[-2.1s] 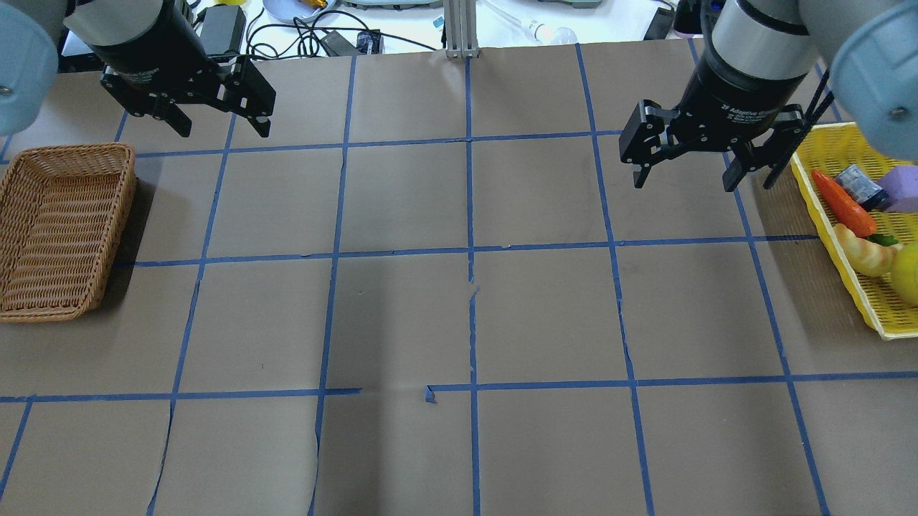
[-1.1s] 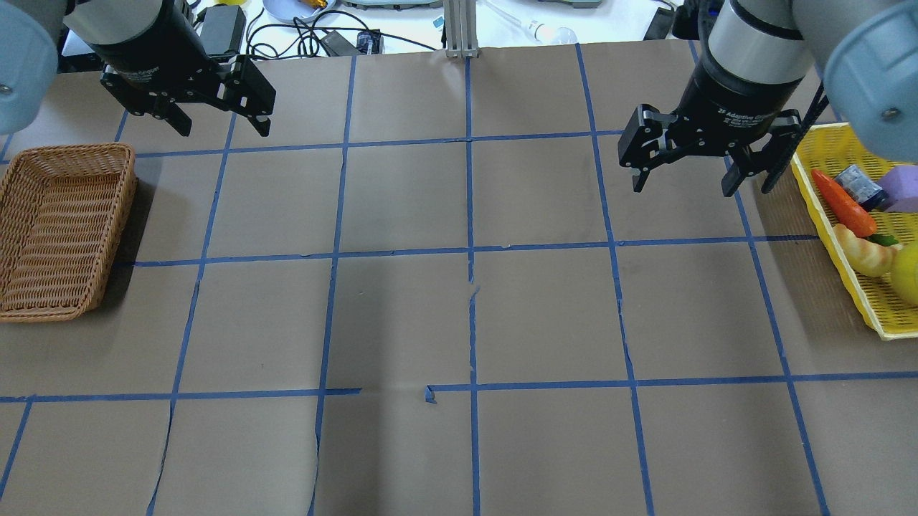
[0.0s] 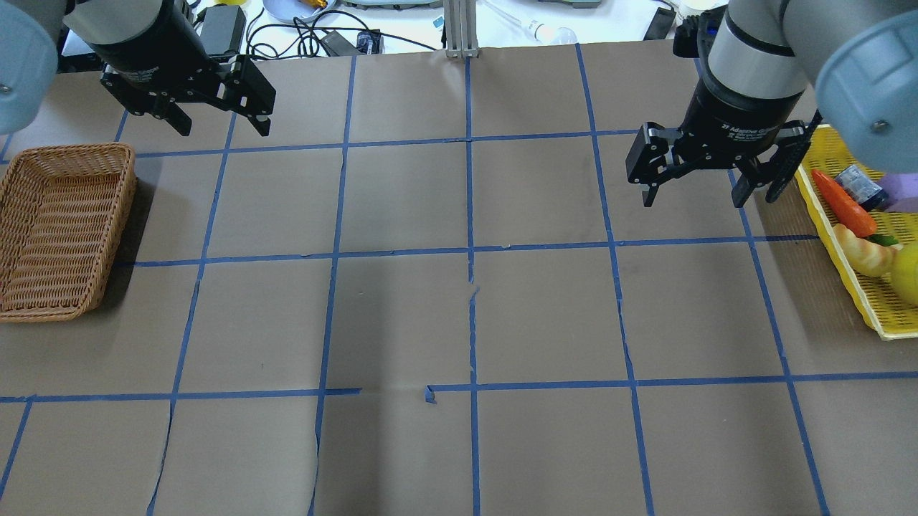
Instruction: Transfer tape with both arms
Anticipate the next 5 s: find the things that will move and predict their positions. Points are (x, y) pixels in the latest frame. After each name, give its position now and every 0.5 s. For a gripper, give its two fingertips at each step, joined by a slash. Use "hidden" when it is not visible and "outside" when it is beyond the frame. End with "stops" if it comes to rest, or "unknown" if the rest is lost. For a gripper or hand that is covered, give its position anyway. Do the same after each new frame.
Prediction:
yellow tape roll: (917, 272) (917, 272) (917, 272) (917, 272) (917, 272) (917, 272) (917, 272) (917, 272) (917, 269) hidden (837, 181)
robot's right gripper: (650, 200)/(733, 201) (648, 199)/(731, 199) (658, 195)/(740, 193) (752, 174)/(826, 155) outside outside outside outside outside outside (878, 168)/(891, 163)

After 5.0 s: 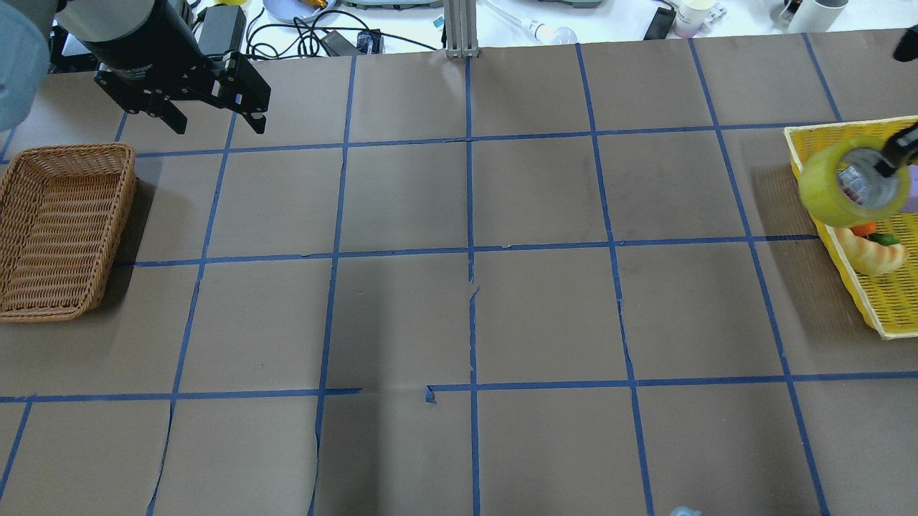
yellow tape roll: (853, 182) (631, 183) (489, 229) (472, 249) (476, 257) (476, 257) (476, 257) (476, 257) (476, 257) (475, 255) (442, 236)
robot's left gripper: (188, 129)/(260, 128) (187, 128)/(259, 127) (184, 126)/(257, 125) (182, 126)/(255, 125) (185, 123)/(257, 121) (234, 135)/(300, 131) (350, 169)/(408, 164) (413, 223)/(465, 222) (425, 245)/(475, 246) (428, 251)/(465, 252) (439, 247)/(450, 247)
robot's right gripper: (894, 171)/(907, 165) (644, 179)/(658, 178) (514, 231)/(526, 233) (494, 252)/(506, 255) (480, 241)/(514, 249) (549, 171)/(610, 180) (635, 160)/(710, 153) (641, 164)/(717, 156) stops

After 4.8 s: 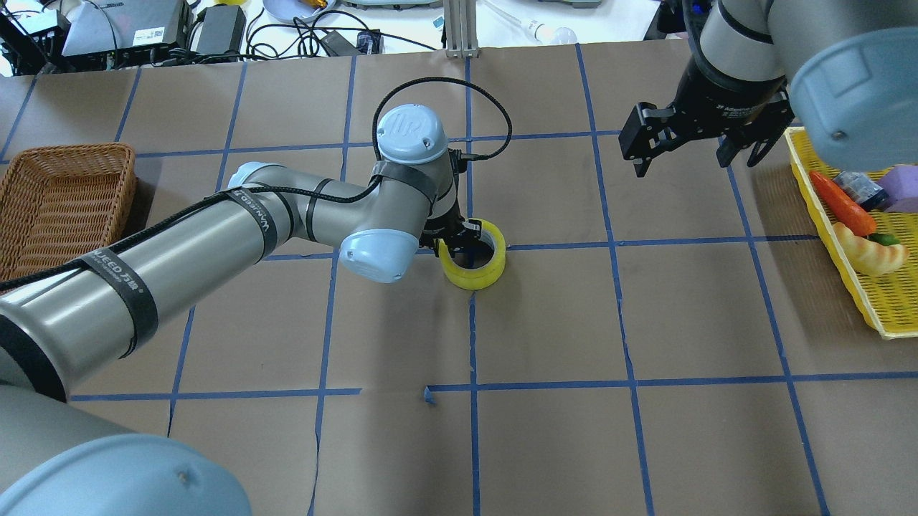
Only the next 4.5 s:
yellow tape roll: (472, 254) (385, 202) (262, 168) (105, 175) (65, 205) (62, 225) stops
robot's left gripper: (440, 252)/(452, 252) (401, 214)/(412, 214) (221, 150)/(232, 151) (56, 165)/(66, 169) (16, 195)/(25, 200) (26, 207)/(39, 212) (9, 177)/(47, 185) (82, 121)/(135, 122) (217, 147)/(287, 139) (235, 182)/(308, 177)
robot's right gripper: (642, 169)/(719, 161) (642, 174)/(719, 165) (644, 180)/(721, 171) (643, 186)/(720, 178) (642, 191)/(719, 183) (644, 192)/(721, 184) (644, 192)/(722, 184) (644, 191)/(721, 183) (645, 181)/(724, 173) (647, 176)/(727, 169)

